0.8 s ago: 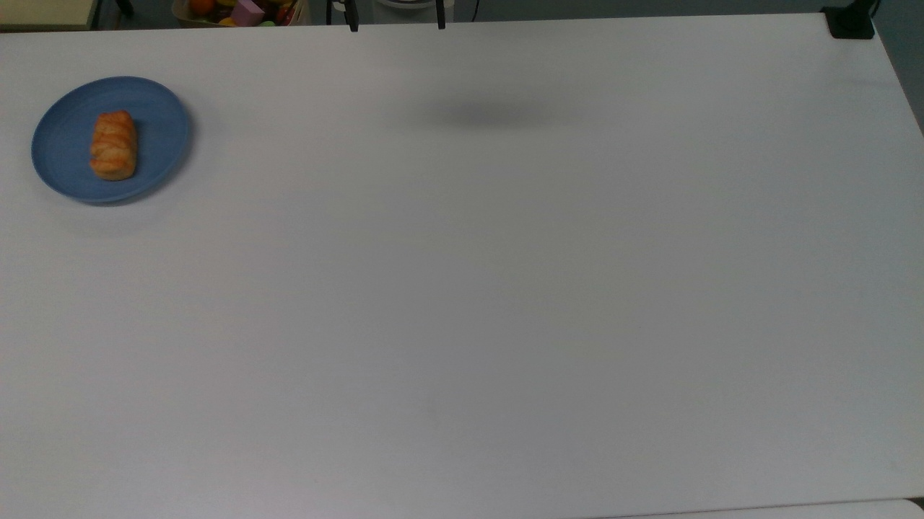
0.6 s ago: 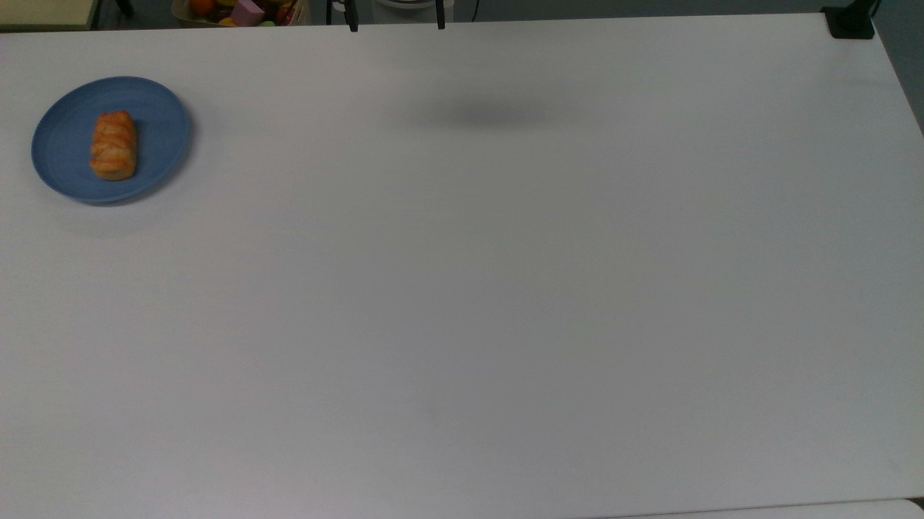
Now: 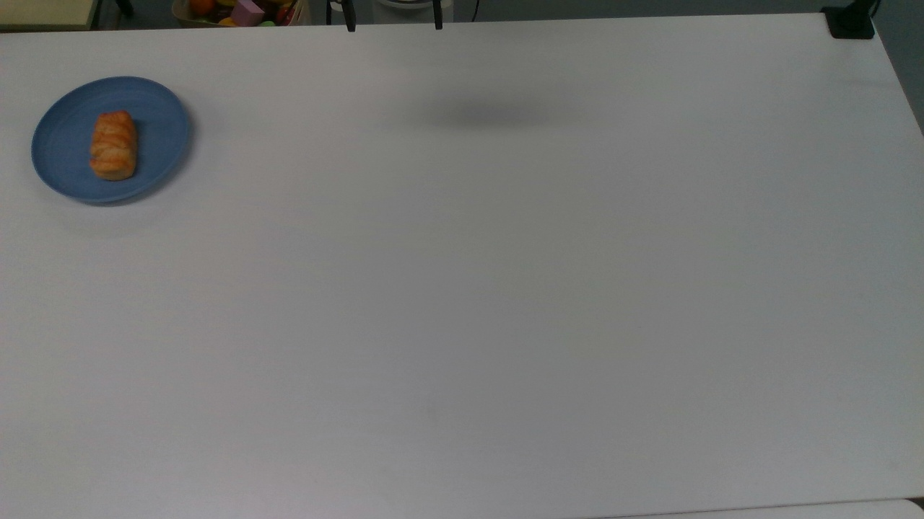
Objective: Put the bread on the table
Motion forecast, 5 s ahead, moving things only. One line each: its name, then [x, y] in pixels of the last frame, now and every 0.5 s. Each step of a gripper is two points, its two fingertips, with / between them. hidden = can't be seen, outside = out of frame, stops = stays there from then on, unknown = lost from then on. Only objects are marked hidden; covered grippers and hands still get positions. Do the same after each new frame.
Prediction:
gripper: [355, 27]/[434, 26] [339, 28]/[418, 23] [268, 19]/[344, 2] [152, 9]/outside [53, 46]/[130, 44] [69, 94]/[137, 93] [66, 122]/[131, 124] [77, 134]/[138, 135] [104, 143]/[135, 143] [104, 137]/[134, 138] [91, 125]/[123, 126]

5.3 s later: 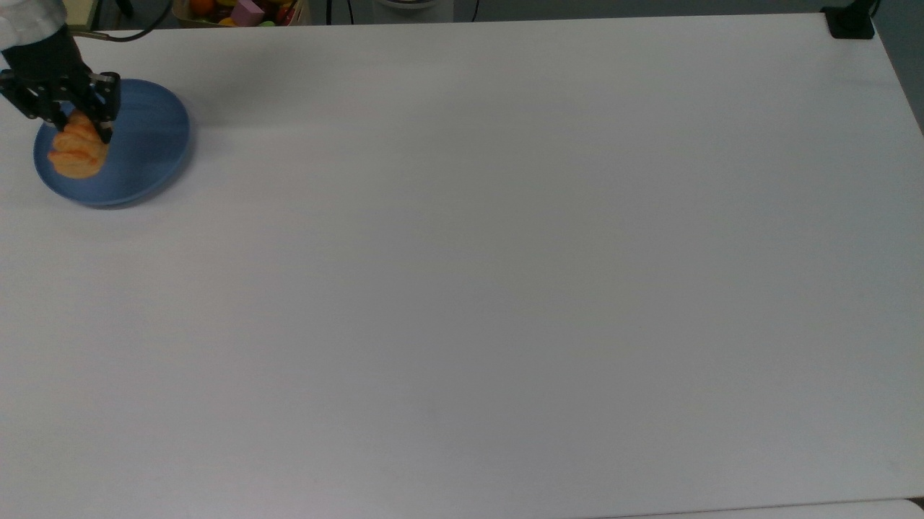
golden bread pastry: [79, 144] [40, 234] [39, 308] [59, 332] [68, 346] stops
gripper: [72, 135]/[106, 137] [28, 222]/[66, 226] [21, 299]/[58, 304] [46, 321]/[86, 325] [25, 316]/[96, 324] outside/[55, 283] [37, 103]/[108, 105] outside outside outside/[430, 2] [331, 36]/[410, 37]

